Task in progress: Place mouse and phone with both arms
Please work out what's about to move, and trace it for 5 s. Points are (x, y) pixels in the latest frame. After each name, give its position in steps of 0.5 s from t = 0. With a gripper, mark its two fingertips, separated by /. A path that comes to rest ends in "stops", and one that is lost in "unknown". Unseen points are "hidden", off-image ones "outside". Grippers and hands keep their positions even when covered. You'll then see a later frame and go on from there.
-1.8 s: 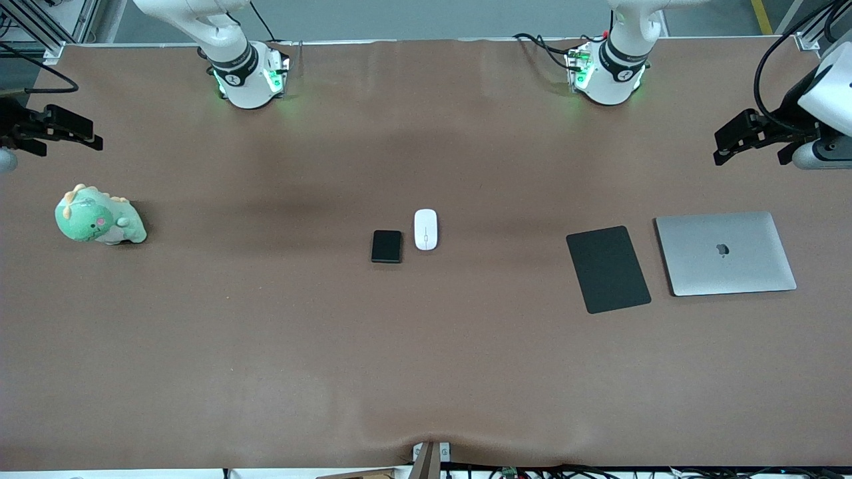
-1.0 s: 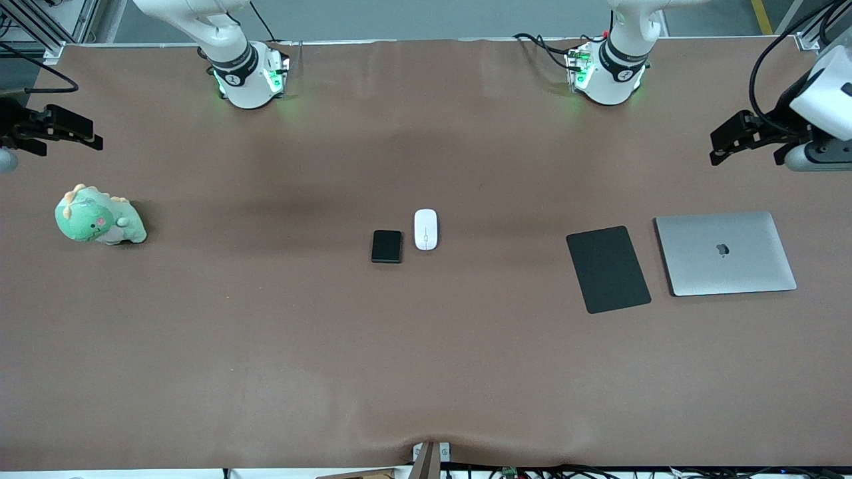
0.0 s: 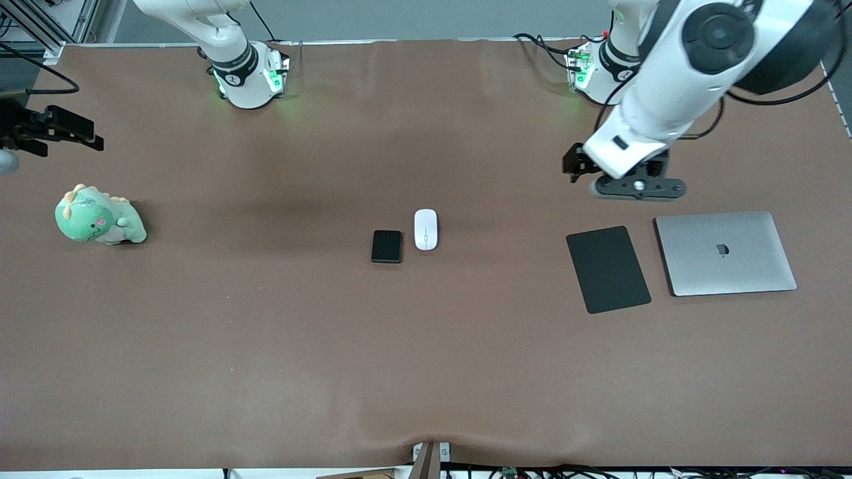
white computer mouse: (426, 229) (426, 229) (426, 229) (426, 229) (426, 229) (426, 229) (429, 235) (433, 242) (477, 264) (565, 270) (611, 265)
robot's left gripper: (574, 179)/(623, 181) (492, 186)/(535, 185) (437, 192)/(475, 192) (419, 212)/(454, 215) (412, 221)/(446, 224) (413, 226)/(445, 228) (414, 230)/(441, 230) (422, 244)/(444, 242) (461, 266)/(485, 261) (554, 277)/(578, 274) (605, 271)/(629, 268)
robot's right gripper: (49, 151)/(101, 145) (55, 156)/(106, 151) (74, 170)/(123, 165) (92, 183)/(139, 178) (111, 193)/(157, 187) (133, 211)/(178, 203) (155, 211)/(199, 206) (185, 212)/(227, 208) (223, 219)/(265, 220) (263, 226)/(304, 228) (306, 232)/(346, 235)

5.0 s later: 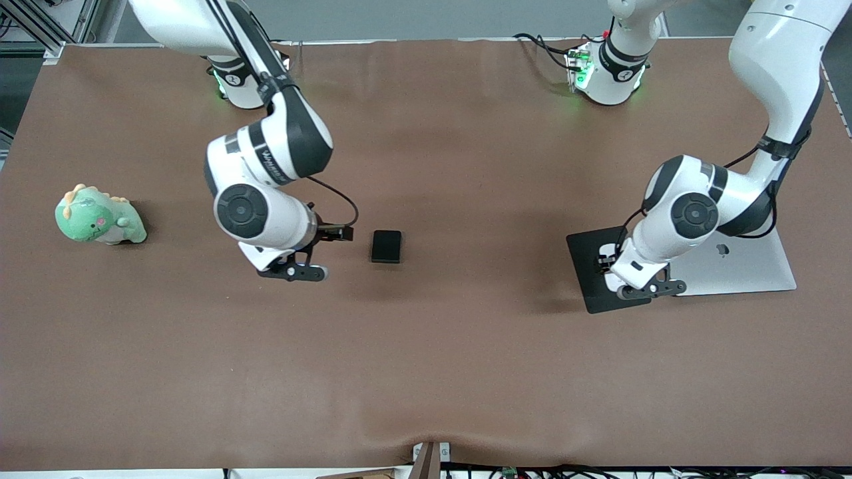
small black phone: (386, 246) (386, 246) (386, 246) (386, 246) (386, 246) (386, 246) (385, 246) (362, 247) (324, 248) (288, 245) (255, 237)
robot's left gripper: (603, 271)/(627, 268) (610, 269)/(633, 266) (604, 270)/(625, 267) (599, 270)/(623, 268) (611, 280)/(650, 277) (648, 259)/(699, 253) (653, 231)/(712, 228) (700, 190)/(763, 187) (715, 172)/(775, 166) (728, 169)/(788, 162) (722, 170)/(782, 164)
robot's right gripper: (304, 232)/(344, 235) (338, 235)/(376, 239) (360, 240)/(395, 244) (366, 247)/(400, 251) (370, 247)/(404, 250) (371, 246)/(404, 249) (375, 246)/(402, 249) (356, 245)/(385, 249) (312, 248)/(342, 254) (278, 240)/(307, 244) (242, 233)/(271, 237)

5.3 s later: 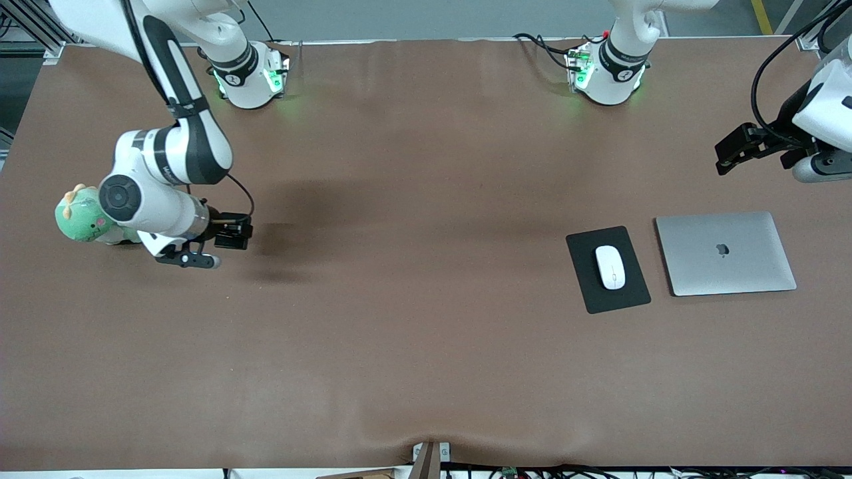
small black phone: (233, 232) (220, 231) (208, 230) (196, 229) stops
robot's left gripper: (722, 170)/(781, 164) (715, 174)/(773, 168) (706, 175)/(761, 166) (704, 175)/(758, 167) (704, 176)/(758, 167) (698, 175)/(753, 168) (706, 176)/(761, 168) (703, 175)/(757, 168) (706, 175)/(763, 169) (712, 174)/(769, 167) (715, 172)/(773, 165)
robot's right gripper: (219, 230)/(248, 233) (191, 228)/(219, 228) (187, 228)/(214, 226) (180, 230)/(206, 228) (177, 230)/(208, 227) (173, 232)/(205, 229) (153, 232)/(187, 227) (128, 221)/(164, 214) (96, 213)/(138, 202) (48, 188)/(96, 174) (20, 149)/(77, 132)

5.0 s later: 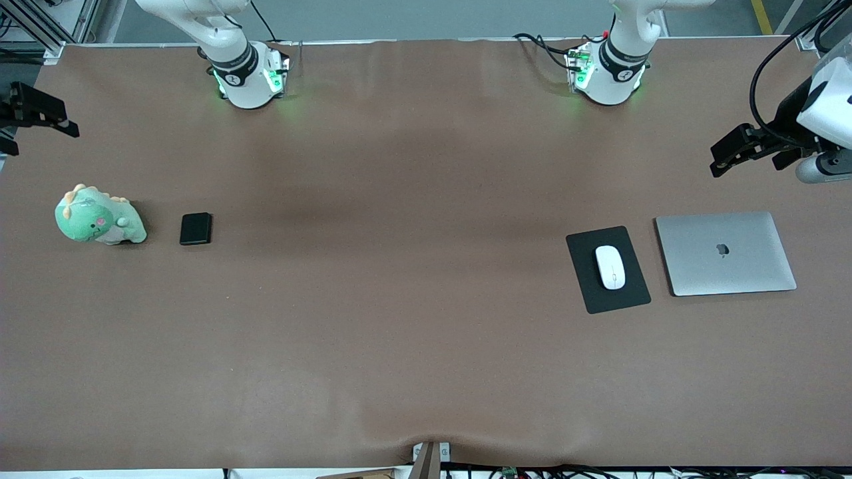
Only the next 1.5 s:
robot's right gripper: (21, 151)/(77, 133) (36, 137)/(90, 125) (37, 132)/(91, 125) unknown

